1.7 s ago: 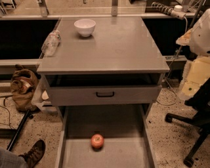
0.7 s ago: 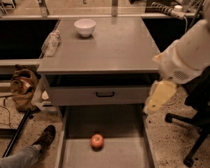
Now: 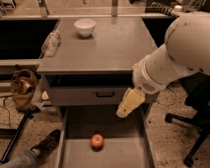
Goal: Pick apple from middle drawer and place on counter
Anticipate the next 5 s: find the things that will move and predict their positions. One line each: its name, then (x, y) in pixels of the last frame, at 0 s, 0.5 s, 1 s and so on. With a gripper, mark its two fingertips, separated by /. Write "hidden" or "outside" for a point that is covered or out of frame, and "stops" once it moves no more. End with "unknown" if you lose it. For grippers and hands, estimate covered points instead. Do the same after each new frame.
robot gripper with yellow fingers: (120, 116)/(133, 67) (113, 119)/(127, 76) (105, 123)/(120, 84) (101, 134)/(115, 99) (99, 135)/(113, 100) (98, 140)/(114, 105) (97, 144)/(115, 110) (96, 147)/(116, 114) (94, 147)/(115, 113) (93, 148)/(111, 115) (89, 151)/(106, 119)

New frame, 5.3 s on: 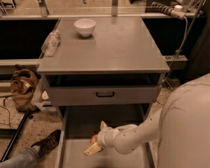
red apple: (97, 141) (97, 141) (97, 141) (97, 141) (97, 141) (97, 141) (96, 142) (100, 139) (107, 134) (110, 124) (110, 119)
robot gripper with yellow fingers: (85, 154)/(102, 121) (87, 154)/(105, 124) (91, 154)/(110, 127) (89, 155)/(108, 129) (87, 155)/(105, 129) (87, 153)/(103, 131) (89, 149)/(99, 134) (92, 146)/(103, 132) (99, 139)/(110, 126) (101, 129)/(113, 116) (101, 124)/(113, 111)

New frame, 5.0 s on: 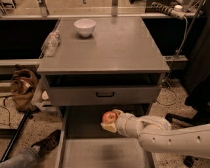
red apple: (110, 119) (118, 113) (117, 100) (112, 86) (106, 75) (114, 57) (119, 36) (110, 33) (110, 33) (113, 36) (114, 40)
robot gripper with yellow fingers: (101, 124)/(113, 111) (108, 118)/(122, 104) (107, 107)/(121, 90) (101, 94)/(116, 76) (96, 84)/(111, 64) (103, 66)/(120, 45) (109, 45)/(127, 25) (100, 40)/(116, 23) (100, 39)/(113, 25) (104, 40)/(114, 28) (106, 44)/(114, 33)

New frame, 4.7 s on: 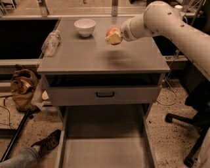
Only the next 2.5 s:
red apple: (114, 36) (114, 42) (115, 48) stops
robot gripper with yellow fingers: (106, 40)/(115, 29) (106, 45)/(114, 35) (106, 51)/(114, 41) (107, 51)/(115, 41) (107, 52)/(115, 41) (107, 54)/(115, 41)

